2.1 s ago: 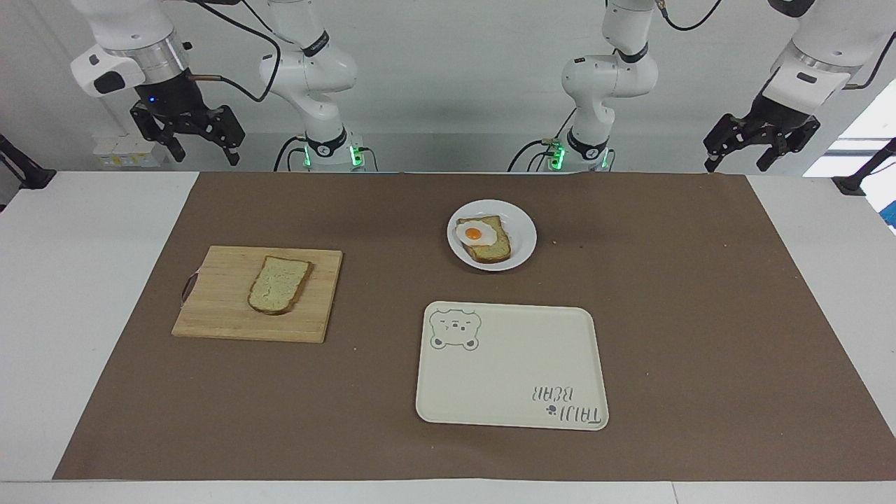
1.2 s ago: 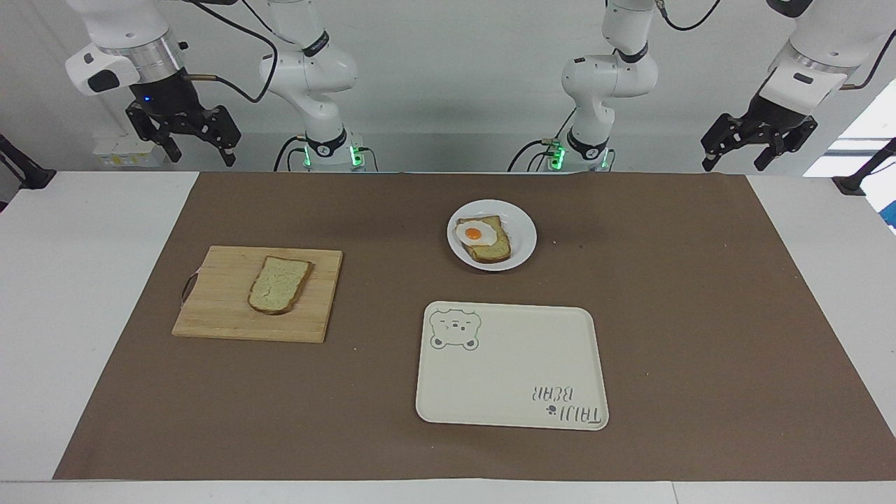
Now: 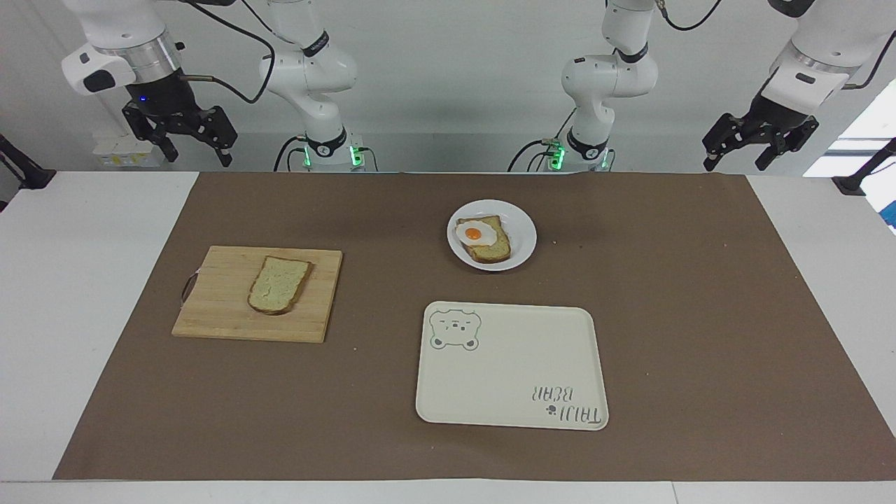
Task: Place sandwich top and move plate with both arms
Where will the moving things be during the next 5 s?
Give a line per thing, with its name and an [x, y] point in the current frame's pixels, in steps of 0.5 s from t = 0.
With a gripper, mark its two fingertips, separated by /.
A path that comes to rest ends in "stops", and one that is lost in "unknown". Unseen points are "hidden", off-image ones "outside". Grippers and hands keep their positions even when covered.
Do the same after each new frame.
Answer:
left gripper: [172, 161]/[225, 167] [169, 161]/[222, 167] [168, 161]/[221, 167] [166, 160]/[219, 167] [165, 160]/[218, 167] [165, 160]/[218, 167] [166, 160]/[218, 167] [169, 166]/[221, 172] [181, 189]/[231, 194] [201, 225]/[246, 231] [219, 253]/[259, 260]

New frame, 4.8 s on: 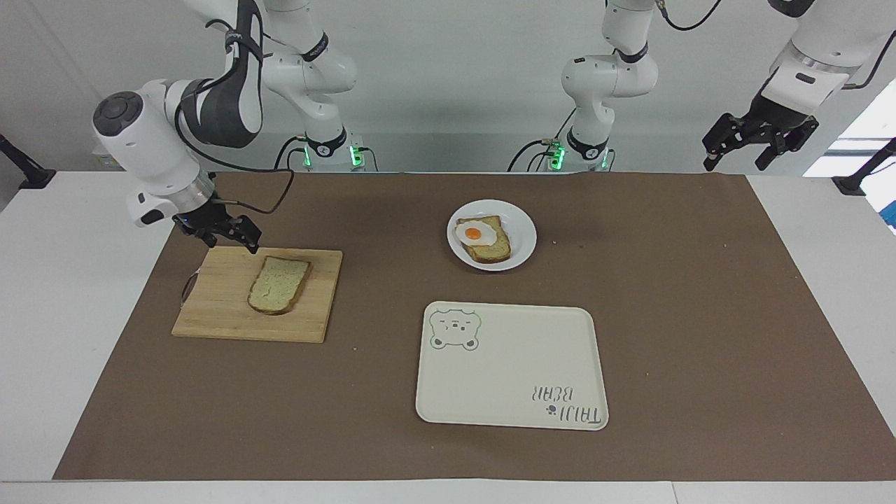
plain bread slice: [280, 284] [280, 284] [280, 284] [280, 284] [280, 286] [280, 286] [280, 284] [277, 273] [287, 265] [324, 258] [370, 250]
left gripper: [213, 246]/[255, 253] [228, 262]/[265, 269] [240, 274]/[274, 280] [246, 277]/[277, 283] [251, 279]/[276, 284] [258, 281]/[270, 283] [260, 279]/[266, 279] [256, 268]/[262, 267] [267, 261]/[272, 260] [304, 255]/[310, 253] [351, 247]/[356, 244]

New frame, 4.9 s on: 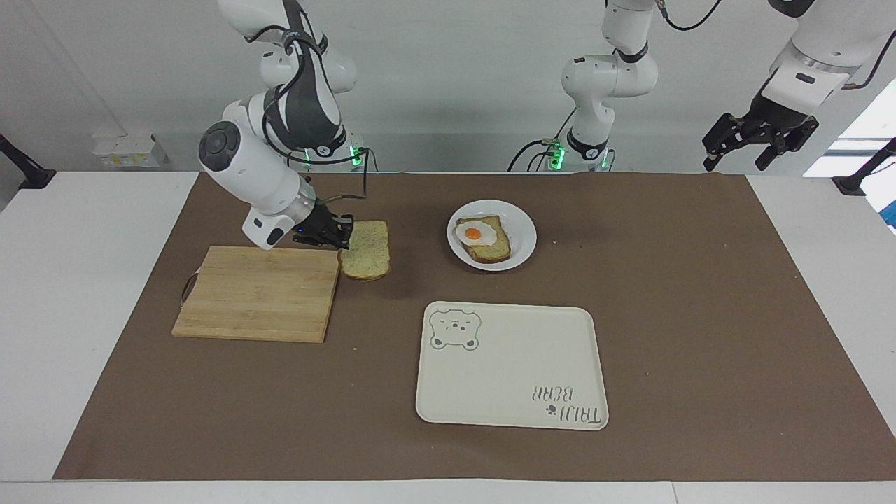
plain bread slice: [364, 251] [419, 244] [463, 238] [485, 233] [494, 233] stops
left gripper: [344, 248]/[350, 245] [399, 241]/[405, 238] [444, 235]/[449, 232] [467, 229]/[472, 227] [476, 229]/[482, 227] [474, 234]/[489, 230] [452, 243]/[486, 238] [409, 248]/[454, 245] [366, 240]/[415, 240] [329, 215]/[380, 219] [287, 195]/[338, 203]

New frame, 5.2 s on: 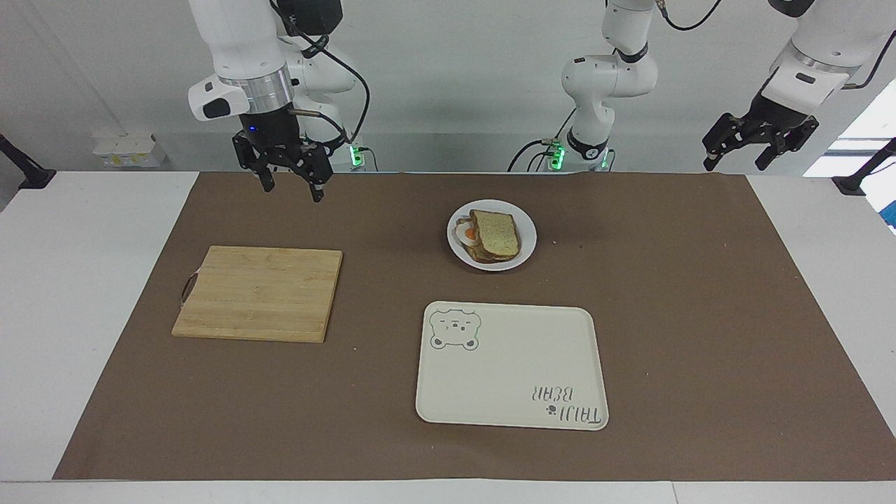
left gripper: [267, 190]/[318, 200] [218, 174]/[266, 186] [164, 161]/[209, 174] [172, 168]/[225, 172] [175, 170]/[227, 175] [184, 172]/[235, 177] stops
right gripper: [707, 169]/[759, 169] [704, 169]/[756, 169] [697, 167]/[751, 167] [706, 163]/[759, 163] [714, 151]/[769, 151] [709, 148]/[764, 150] [673, 154]/[721, 161] [617, 181]/[654, 196] [577, 203]/[604, 223] [550, 212]/[572, 230] [529, 219]/[546, 235]

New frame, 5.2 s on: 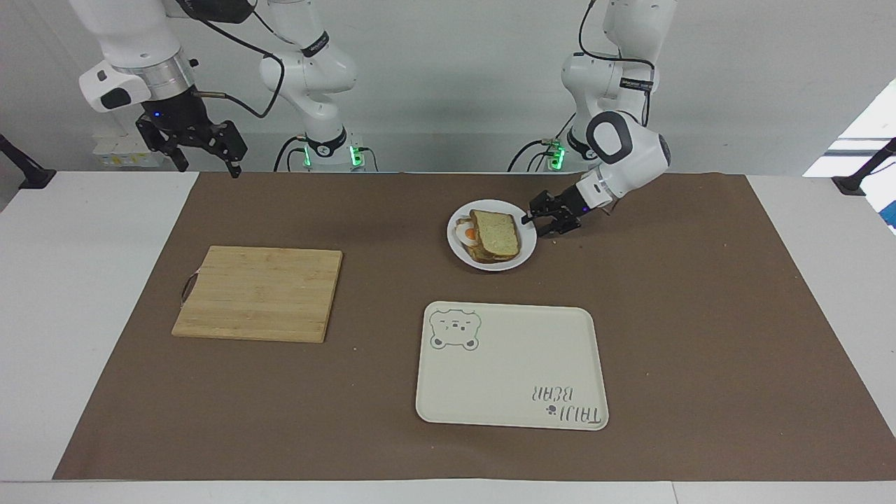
plain bread slice: [496, 234] [496, 234] [496, 234] [496, 234] [493, 233] [496, 236] [514, 248] [541, 283] [561, 329] [553, 350] [542, 364]
round white plate: [491, 235] [491, 235] [491, 235] [491, 235] [490, 234] [494, 237] [511, 249] [537, 284] [559, 330] [552, 349] [541, 364]
fried egg: [476, 232] [476, 232] [476, 232] [476, 232] [474, 232] [477, 236] [493, 249] [517, 285] [535, 334] [530, 353] [518, 368]
browned toast slice: [484, 239] [484, 239] [484, 239] [484, 239] [483, 239] [486, 242] [503, 255] [527, 291] [546, 339] [541, 358] [529, 373]
right gripper: [522, 221]/[538, 237] [521, 223]/[536, 235] [520, 223]/[533, 232] [521, 222]/[530, 228] [522, 221]/[528, 226] [528, 223]/[533, 227] [545, 230]/[551, 234] [572, 259]/[578, 263] [593, 300]/[599, 304] [587, 320]/[592, 325] [574, 333]/[580, 337]

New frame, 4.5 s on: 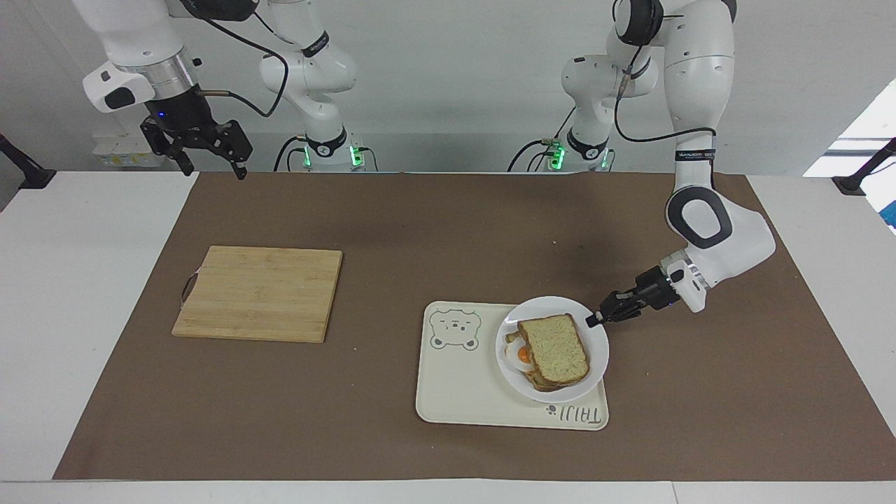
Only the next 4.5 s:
plain bread slice: [553, 350] [542, 364] [519, 359] [507, 358] stops
round white plate: [552, 349] [540, 364] [515, 359] [502, 357] stops
fried egg: [529, 353] [518, 368] [495, 363] [483, 360] stops
browned toast slice: [540, 358] [529, 374] [505, 367] [493, 365] stops
right gripper: [587, 321]/[592, 325] [574, 333]/[579, 337] [548, 330]/[554, 334] [540, 326]/[557, 334] [573, 311]/[608, 326] [639, 252]/[689, 268] [709, 162]/[769, 177] [730, 112]/[791, 123] [725, 118]/[784, 126] [726, 118]/[784, 126]

